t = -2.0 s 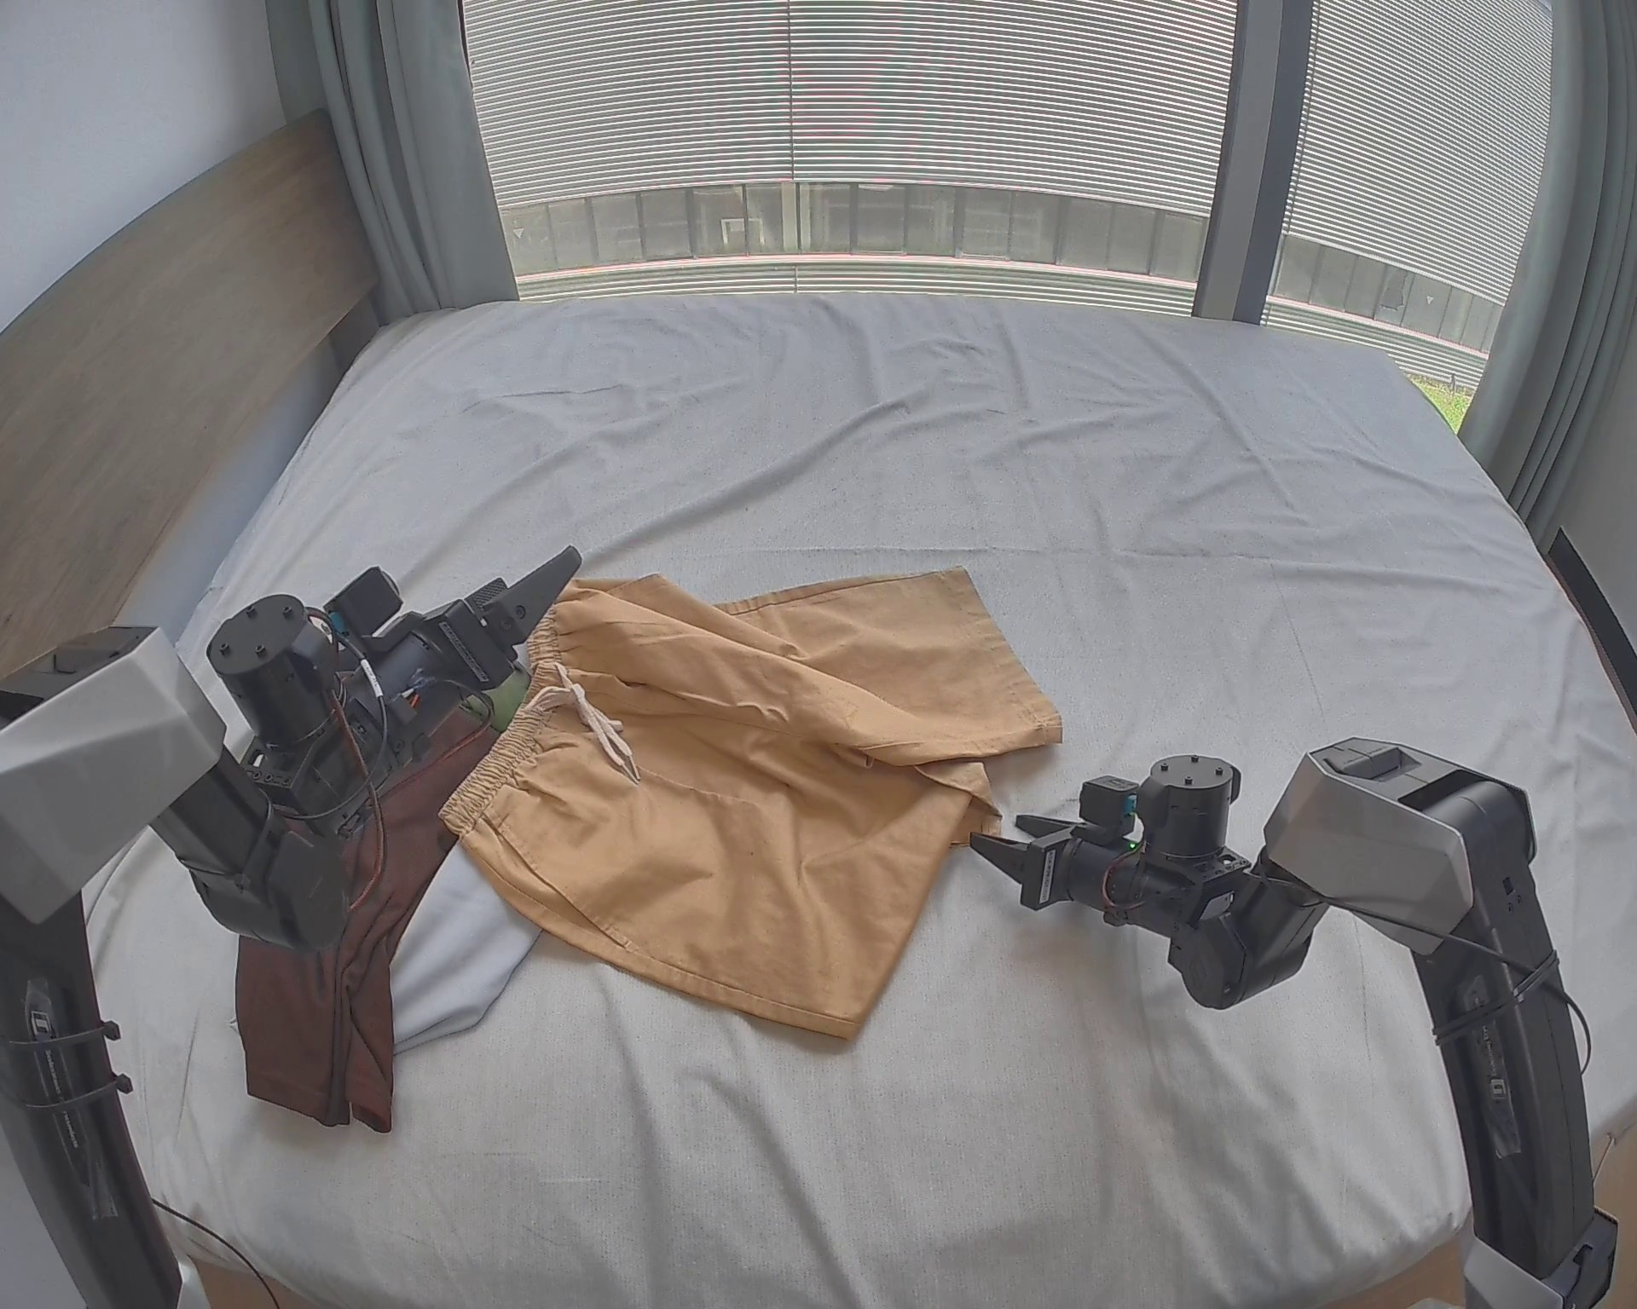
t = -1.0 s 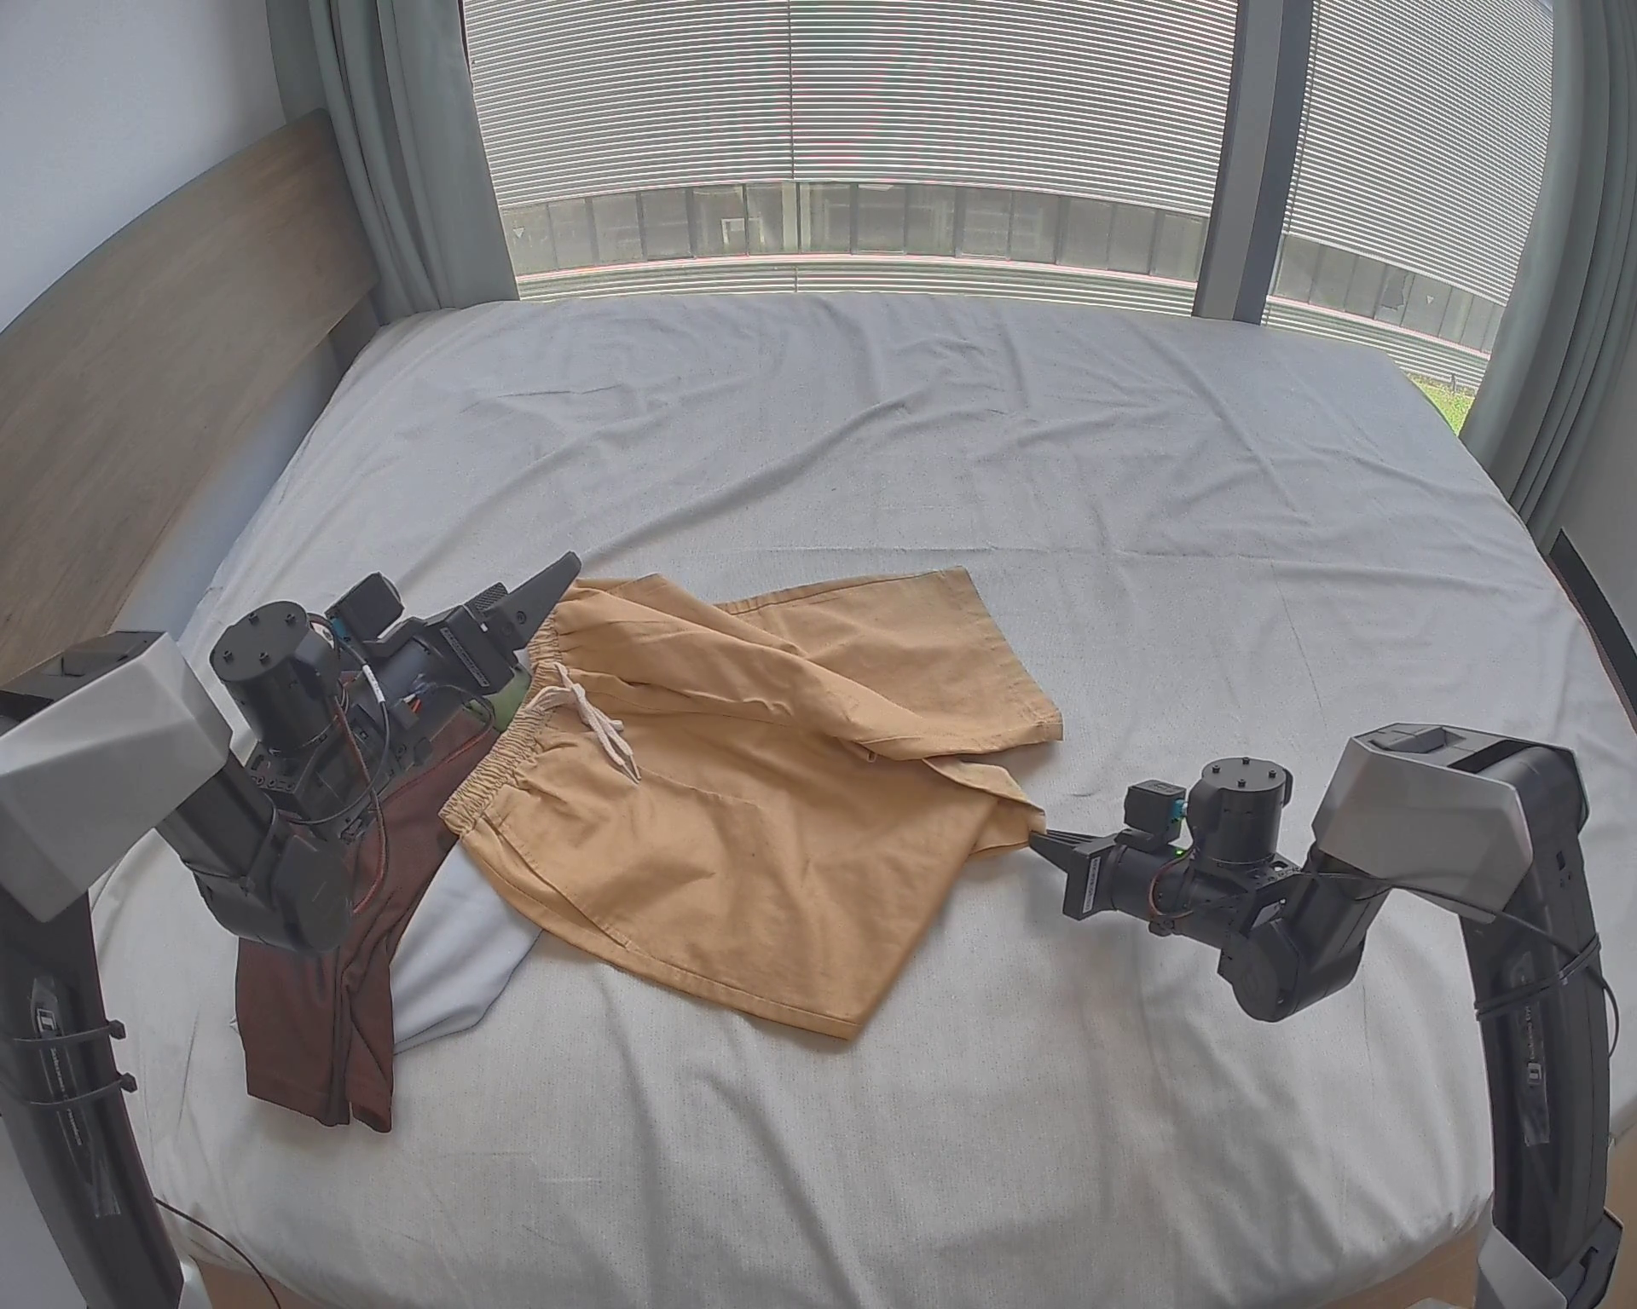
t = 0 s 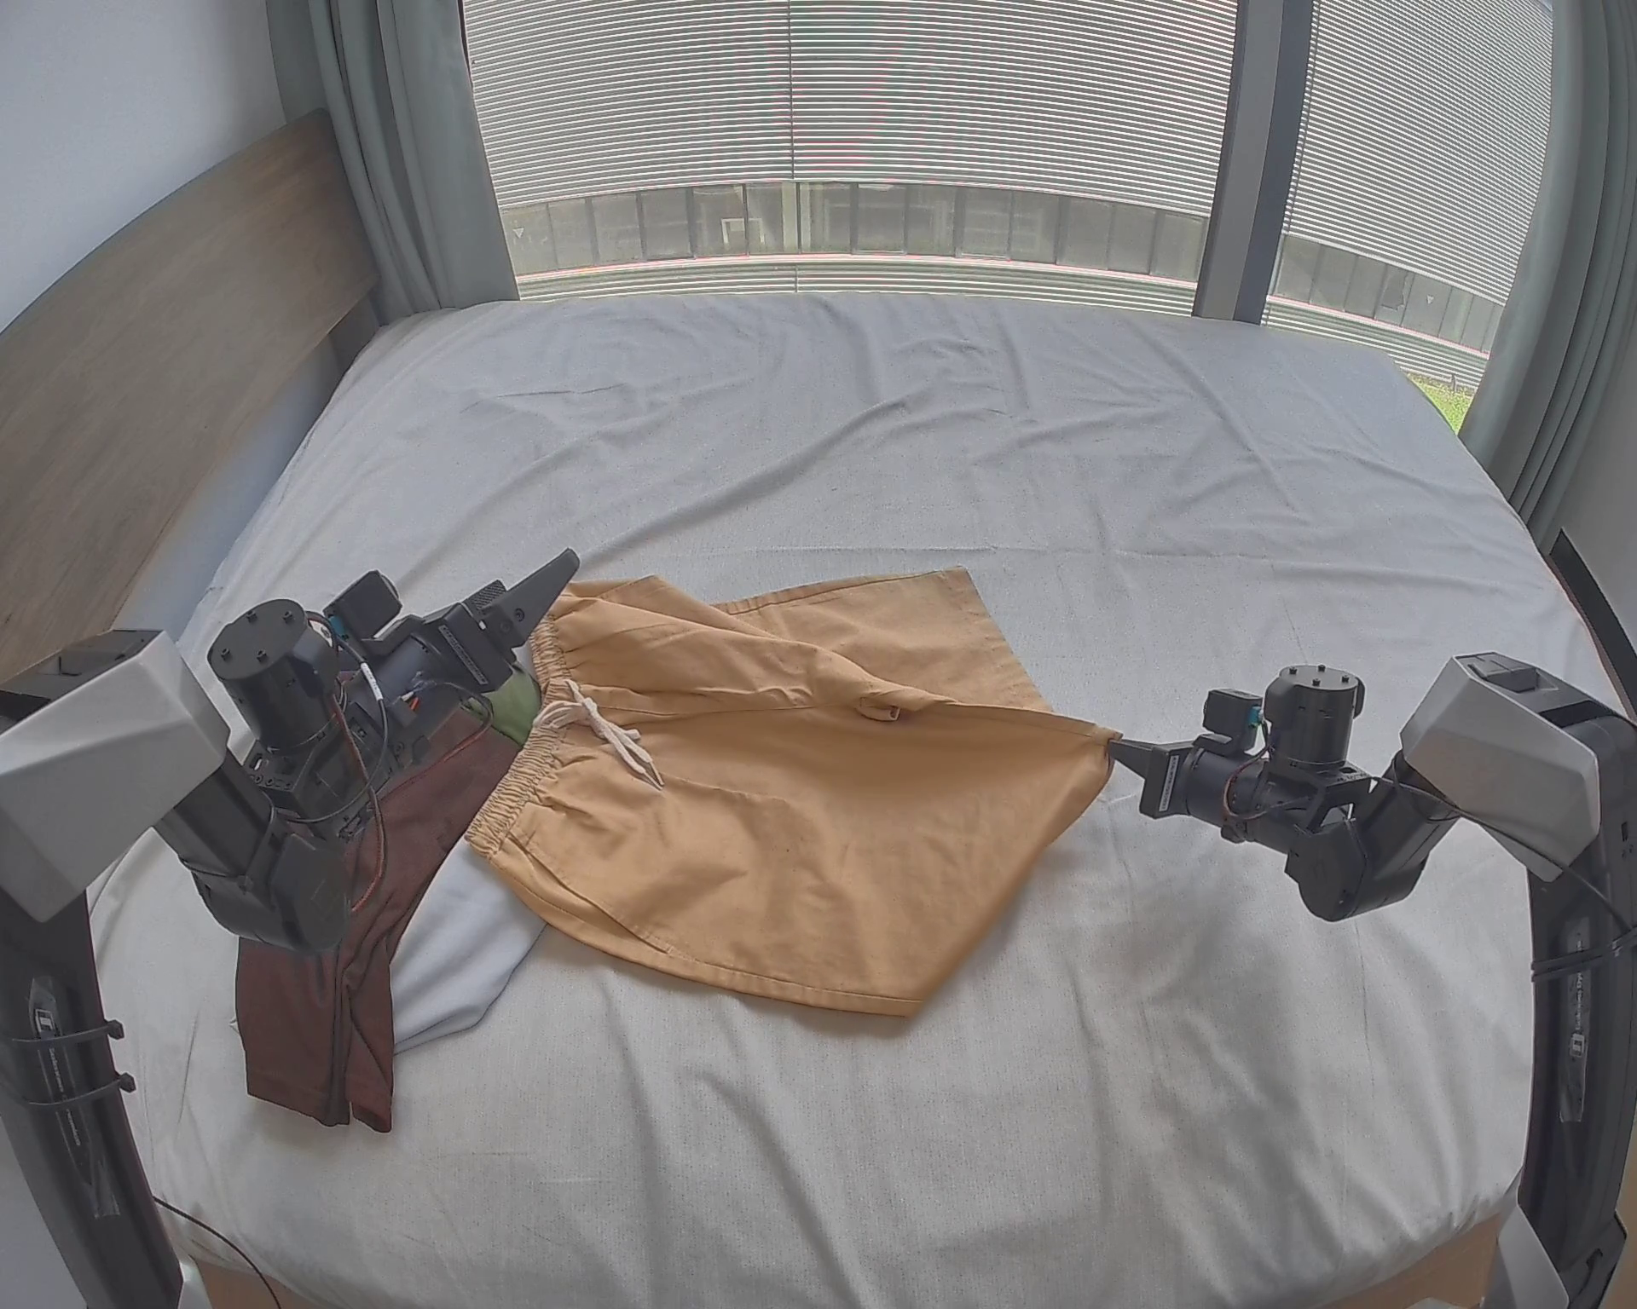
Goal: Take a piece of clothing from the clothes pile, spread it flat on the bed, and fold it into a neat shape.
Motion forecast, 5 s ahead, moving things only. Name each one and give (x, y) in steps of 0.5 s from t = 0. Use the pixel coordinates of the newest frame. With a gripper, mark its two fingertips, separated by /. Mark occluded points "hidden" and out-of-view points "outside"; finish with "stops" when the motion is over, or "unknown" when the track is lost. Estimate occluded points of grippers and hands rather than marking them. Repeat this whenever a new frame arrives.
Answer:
robot's right gripper: (1116, 740)/(1121, 739) (1103, 735)/(1108, 735) (1067, 752)/(1135, 756) (1002, 816)/(1074, 817) (971, 812)/(1040, 813) (964, 867)/(1026, 863) (1015, 841)/(1076, 849) (984, 814)/(1046, 821) (926, 831)/(990, 828) (902, 857)/(972, 851) (910, 902)/(981, 894)

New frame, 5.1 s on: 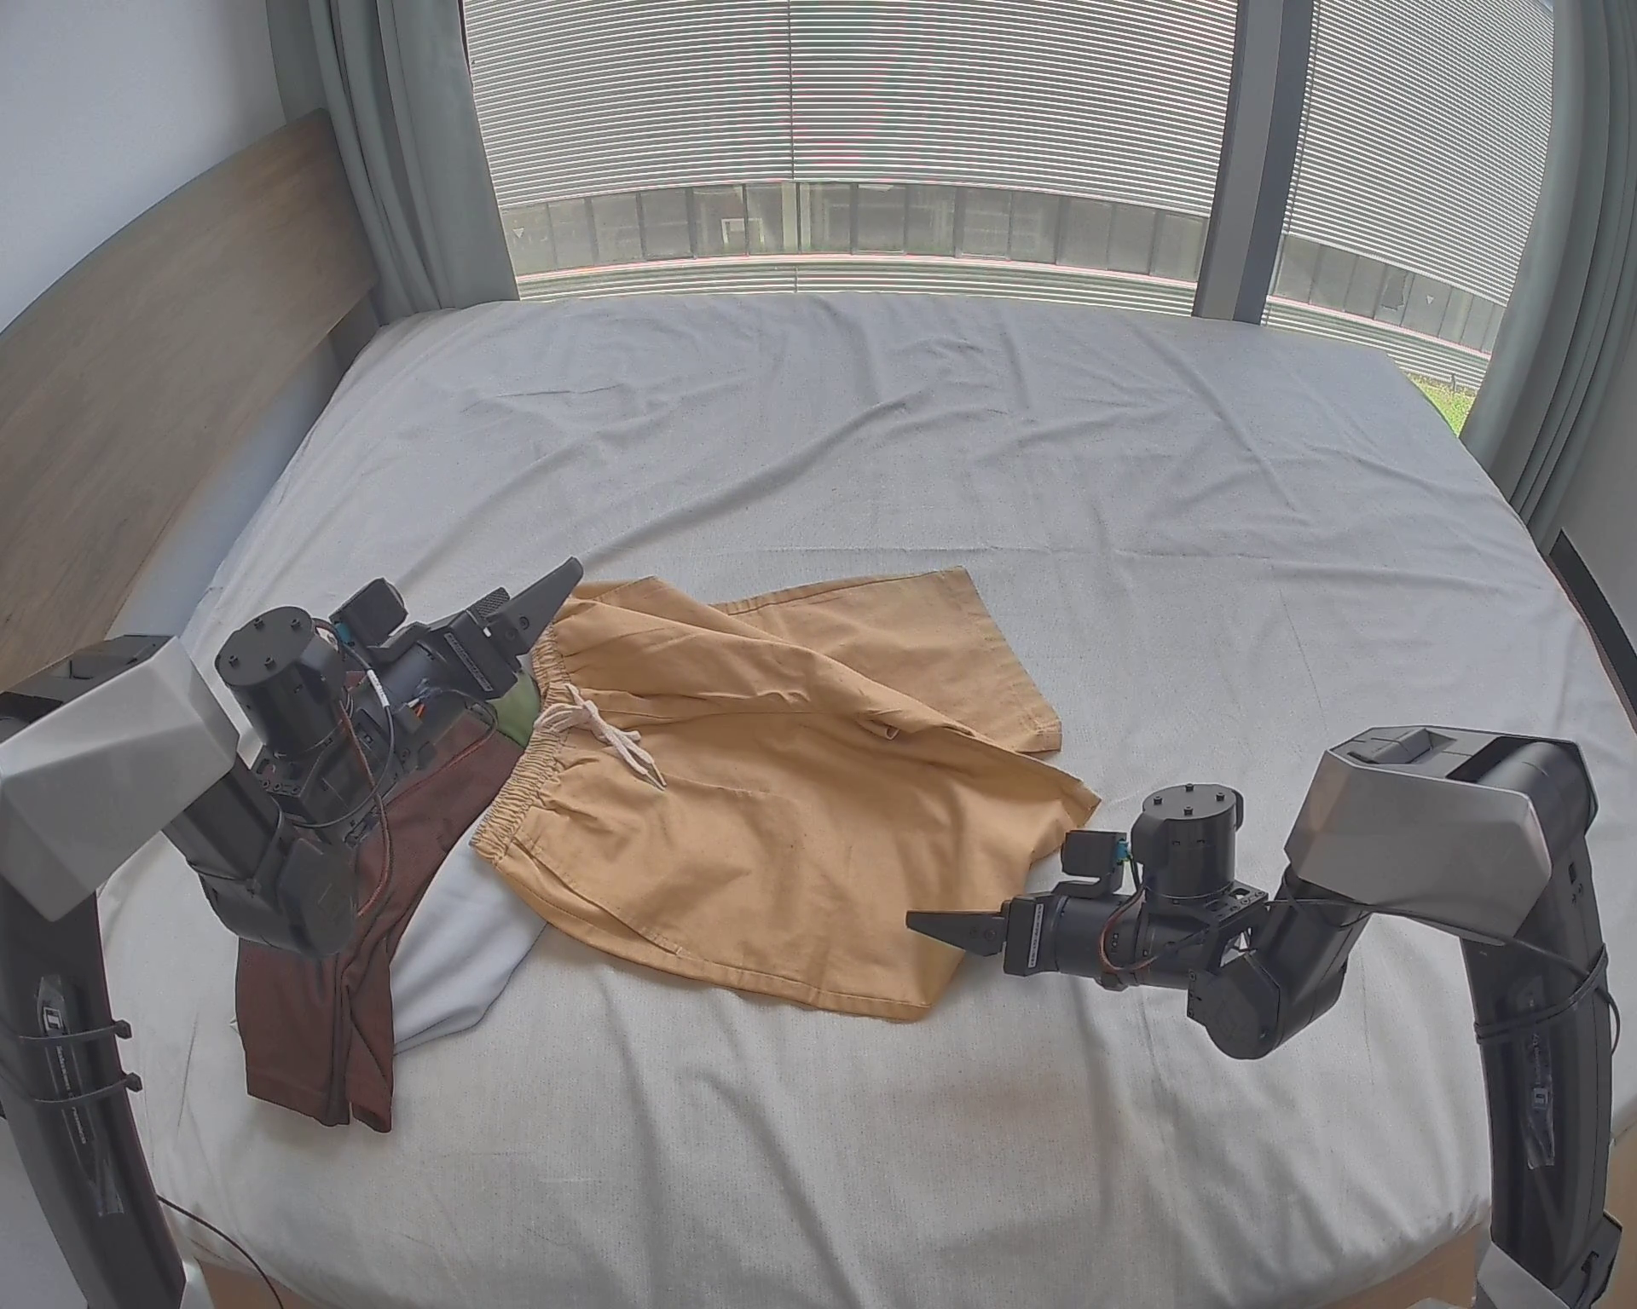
robot's left gripper: (503, 593)/(573, 568) (503, 592)/(573, 567) (503, 592)/(573, 567) (505, 598)/(575, 573) (505, 601)/(575, 576) (505, 601)/(575, 576) (502, 612)/(572, 587) (478, 671)/(545, 643) (471, 790)/(538, 755) (453, 837)/(522, 794) (466, 849)/(535, 807)
robot's right gripper: (912, 909)/(982, 900) (926, 945)/(994, 933) (985, 903)/(1046, 895) (1002, 951)/(1065, 919) (967, 977)/(1030, 943) (995, 962)/(998, 960) (1052, 995)/(1056, 994) (1056, 999)/(1060, 998) (1030, 970)/(1094, 951) (1032, 985)/(1096, 967) (1032, 986)/(1096, 967)

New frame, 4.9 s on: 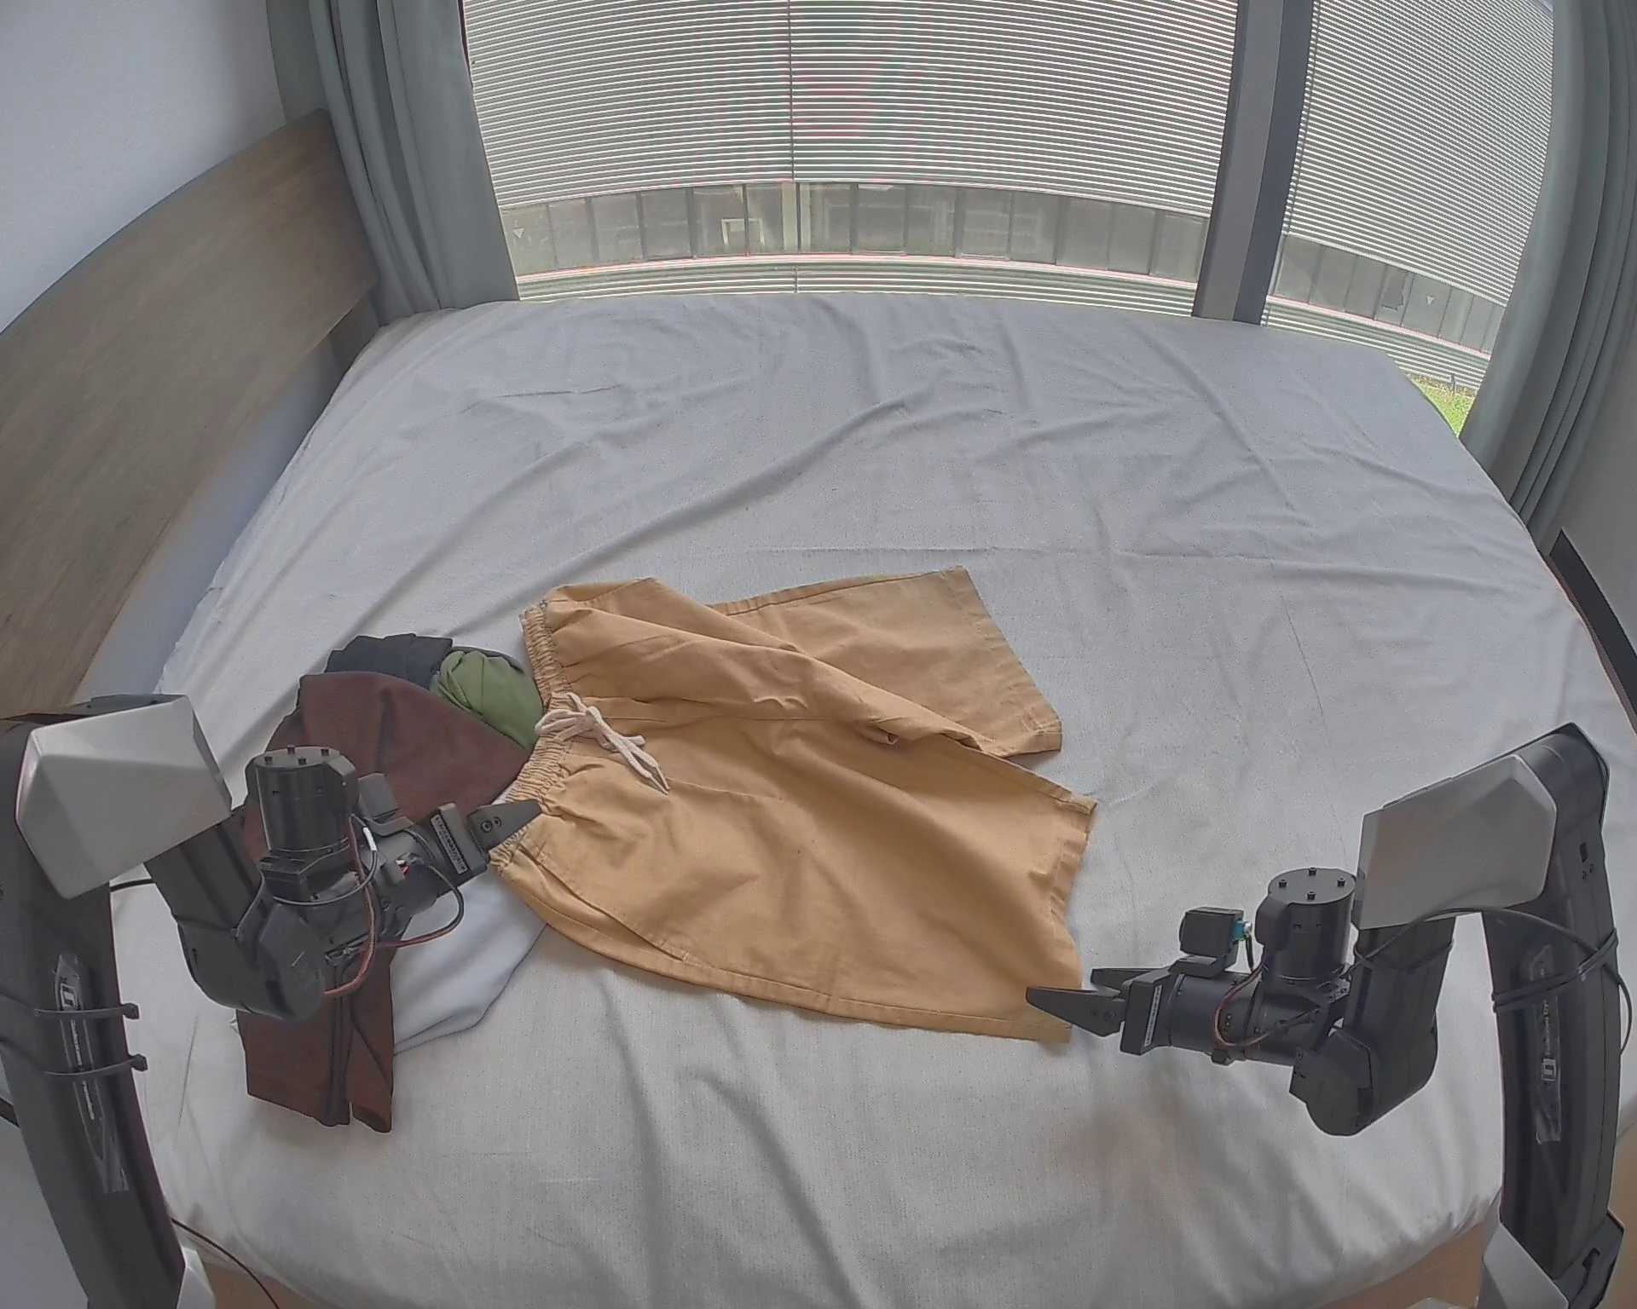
tan drawstring shorts: (803, 803) (803, 803) (805, 803) (806, 803) (808, 809) (815, 828) (820, 853) (824, 878) (825, 875) (819, 847) (816, 810)
robot's left gripper: (464, 848)/(533, 806) (478, 847)/(532, 814) (499, 822)/(505, 819) (499, 820)/(504, 816) (495, 817)/(500, 814) (497, 885)/(502, 882) (485, 957)/(492, 955) (482, 1040)/(488, 1039) (479, 1016)/(486, 1016) (482, 916)/(488, 915) (500, 876)/(506, 874)
robot's right gripper: (1032, 985)/(1096, 967) (1033, 988)/(1097, 969) (1022, 1015)/(1087, 994) (1006, 1033)/(1065, 1011) (1045, 1027)/(1049, 1026) (1120, 1013)/(1124, 1012) (1135, 1038)/(1139, 1037) (1143, 1083)/(1147, 1082) (1147, 1061)/(1151, 1059) (1139, 948)/(1143, 948) (1135, 819)/(1139, 820)

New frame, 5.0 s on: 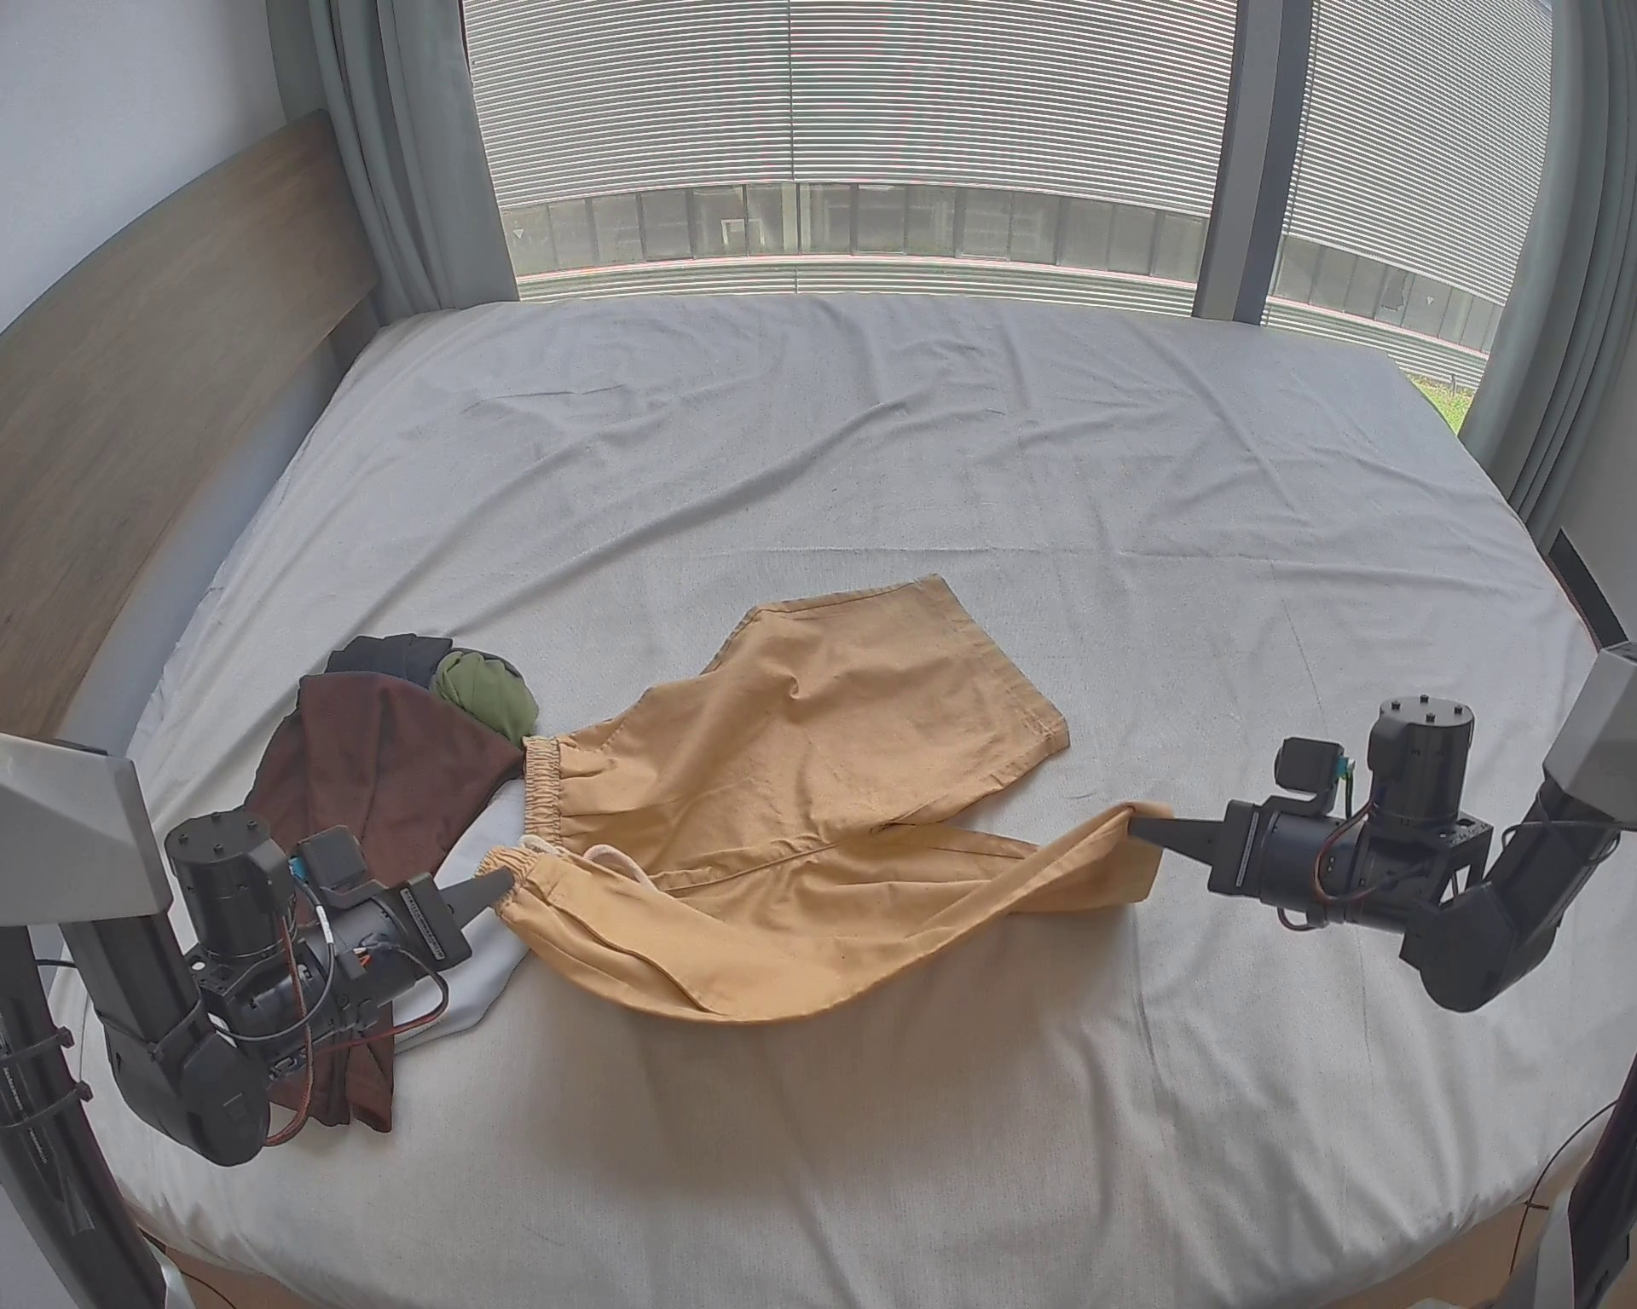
tan drawstring shorts: (816, 810) (825, 779) (836, 756) (839, 743) (827, 738) (820, 733) (811, 734) (798, 738) stops
robot's left gripper: (500, 876)/(506, 874) (491, 842)/(497, 839) (489, 821)/(494, 816) (481, 777)/(485, 771) (476, 758)/(481, 752) (476, 738)/(480, 733) (482, 737)/(486, 732) (451, 753)/(494, 684) (439, 747)/(484, 673) (478, 776)/(539, 717) (501, 813)/(578, 773)
robot's right gripper: (1135, 819)/(1139, 820) (1135, 715)/(1139, 716) (1122, 614)/(1126, 616) (1088, 569)/(1092, 572) (1042, 554)/(1045, 556) (1022, 543)/(1026, 545) (1024, 553)/(1028, 555) (983, 601)/(1046, 629) (989, 551)/(1055, 584) (1001, 620)/(1072, 655) (981, 727)/(1054, 754)

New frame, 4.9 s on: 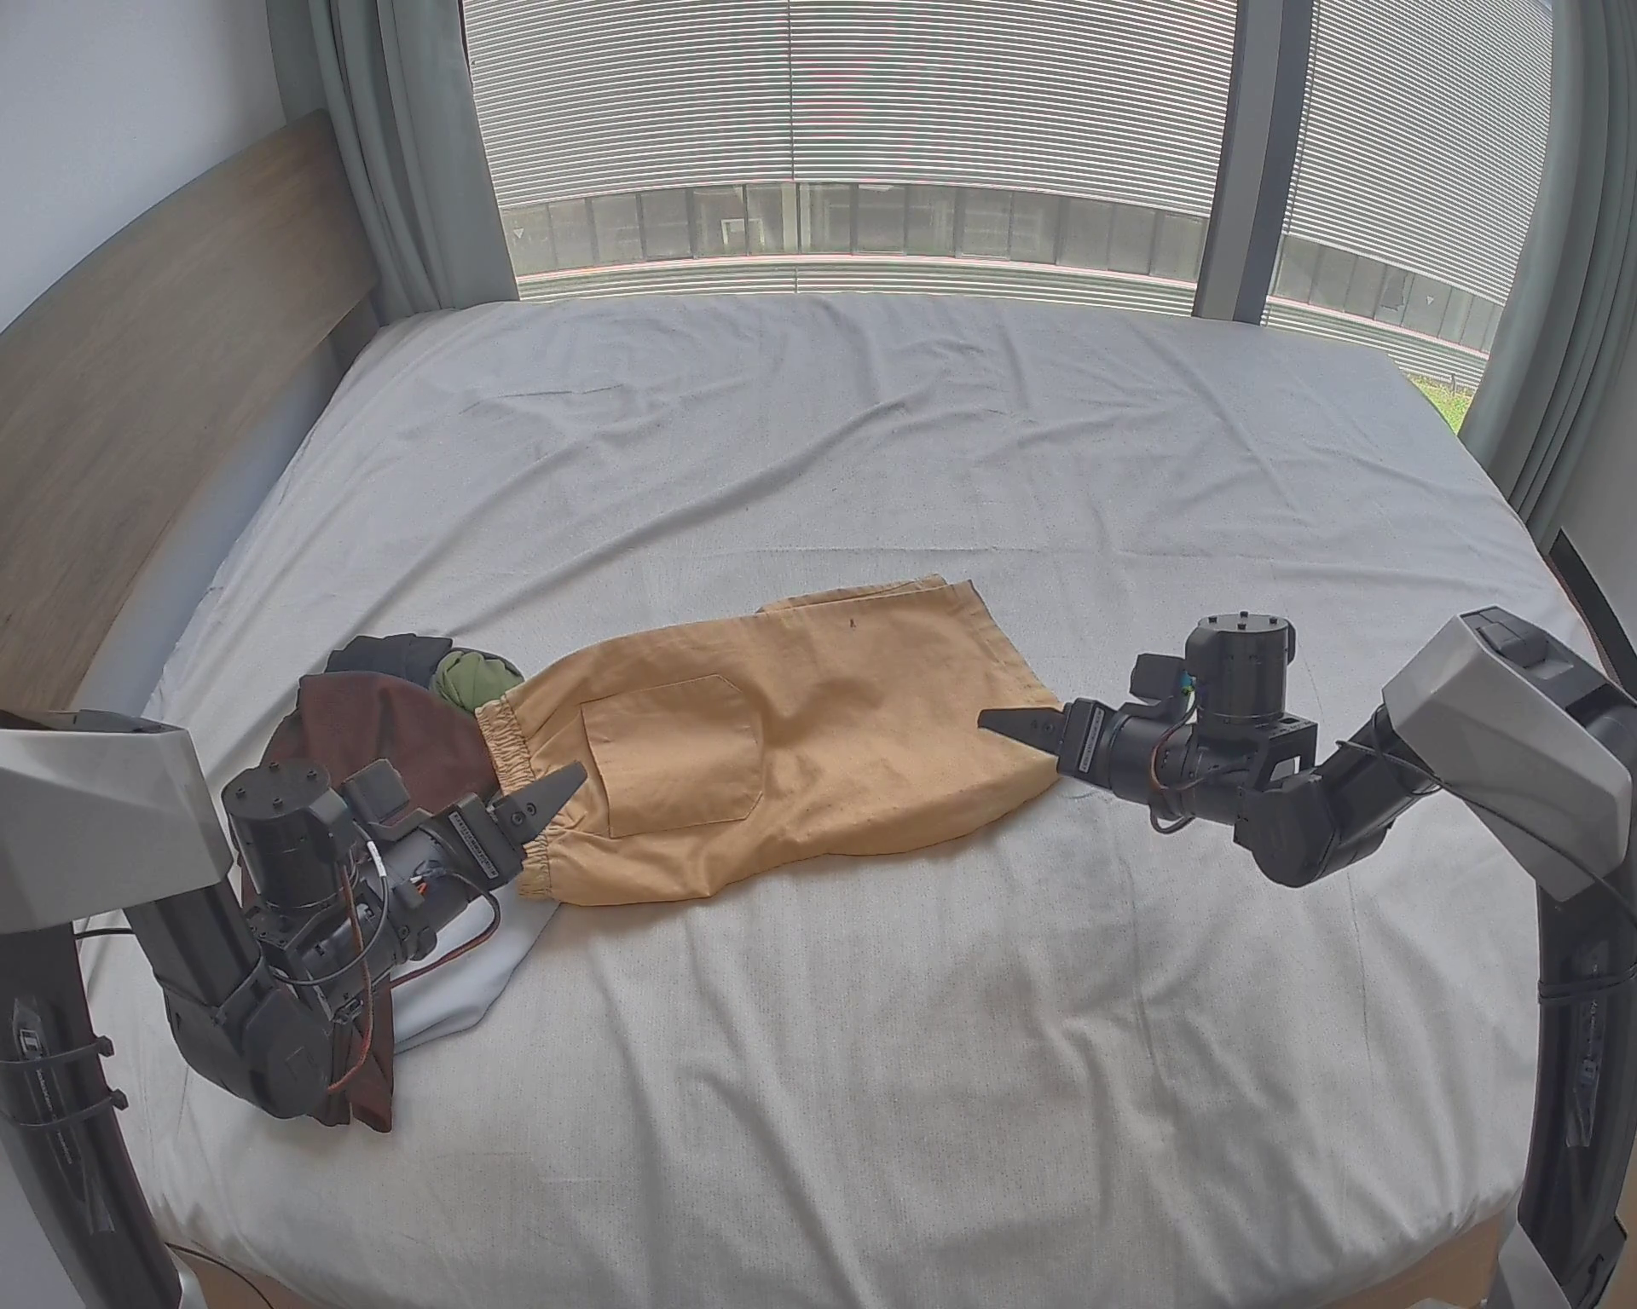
tan drawstring shorts: (788, 741) (788, 741) (788, 741) (788, 741) (793, 743) (826, 764) (891, 815) (931, 852) stops
robot's left gripper: (502, 810)/(577, 769) (499, 816)/(577, 777) (498, 819)/(575, 780) (497, 819)/(574, 781) (496, 820)/(573, 781) (487, 819)/(562, 778) (485, 818)/(559, 777) (501, 836)/(577, 797) (539, 879)/(619, 846) (575, 918)/(658, 888) (620, 953)/(708, 926)
robot's right gripper: (987, 708)/(1059, 736) (956, 779)/(1029, 806) (915, 778)/(990, 804) (894, 740)/(966, 772) (927, 769)/(936, 773) (969, 787)/(973, 788) (1043, 858)/(1049, 859) (1098, 894)/(1104, 895) (1056, 975)/(1147, 974) (1015, 977)/(1104, 966) (1030, 850)/(1107, 860)

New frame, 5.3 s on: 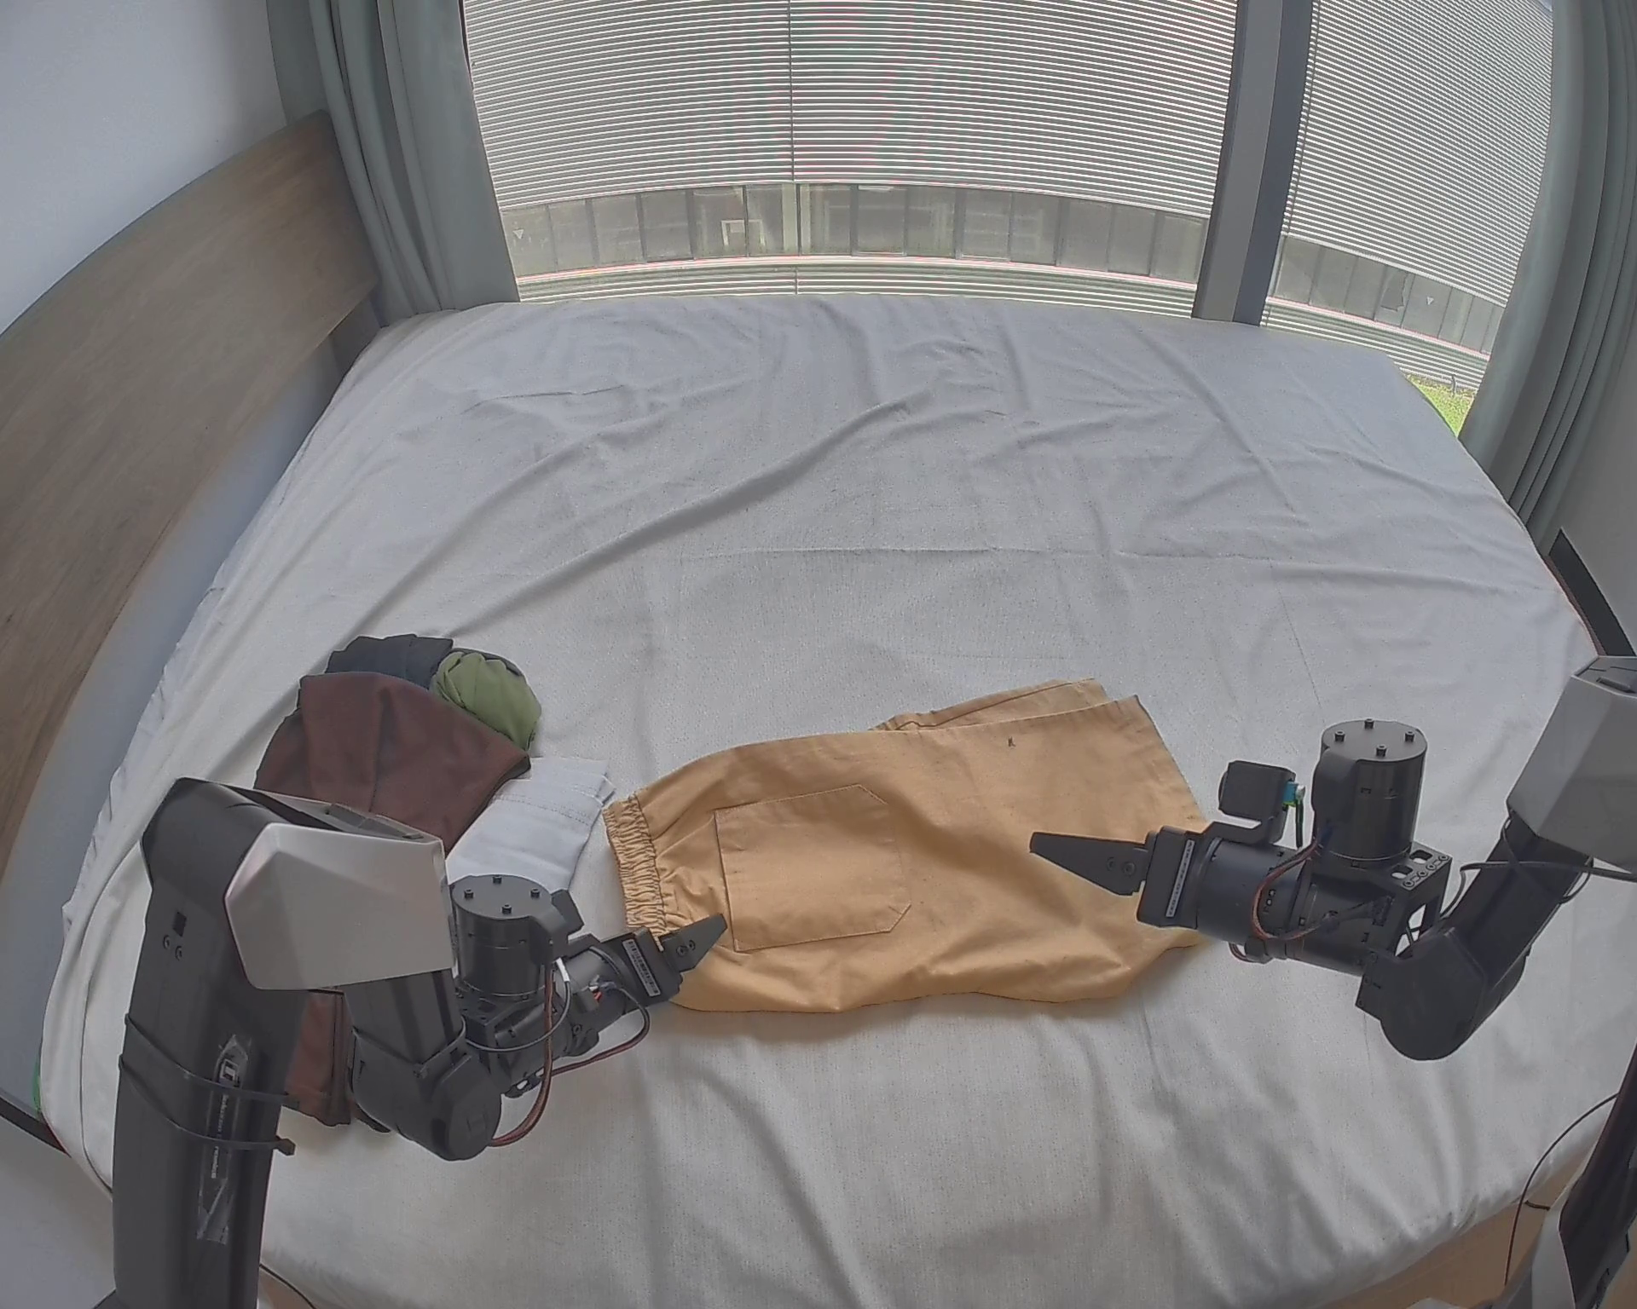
tan drawstring shorts: (931, 856) (930, 858) (929, 859) (902, 874) (857, 898) (829, 916) (871, 908) (913, 900) (946, 887) (964, 890) (979, 900)
robot's left gripper: (631, 947)/(718, 920) (649, 907)/(727, 866) (668, 896)/(711, 870) (655, 901)/(665, 895) (569, 930)/(578, 924) (554, 915)/(563, 908) (650, 869)/(659, 863) (758, 827)/(768, 821) (871, 786)/(882, 779) (943, 787)/(954, 781) (993, 815)/(1004, 809)
robot's right gripper: (1038, 833)/(1114, 844) (1039, 833)/(1114, 845) (1038, 833)/(1114, 845) (1033, 844)/(1109, 855) (1021, 866)/(1098, 874) (1017, 878)/(1094, 885) (1020, 877)/(1097, 884) (1028, 863)/(1104, 872) (1080, 787)/(1150, 808) (1114, 745)/(1179, 775) (1137, 716)/(1199, 751)

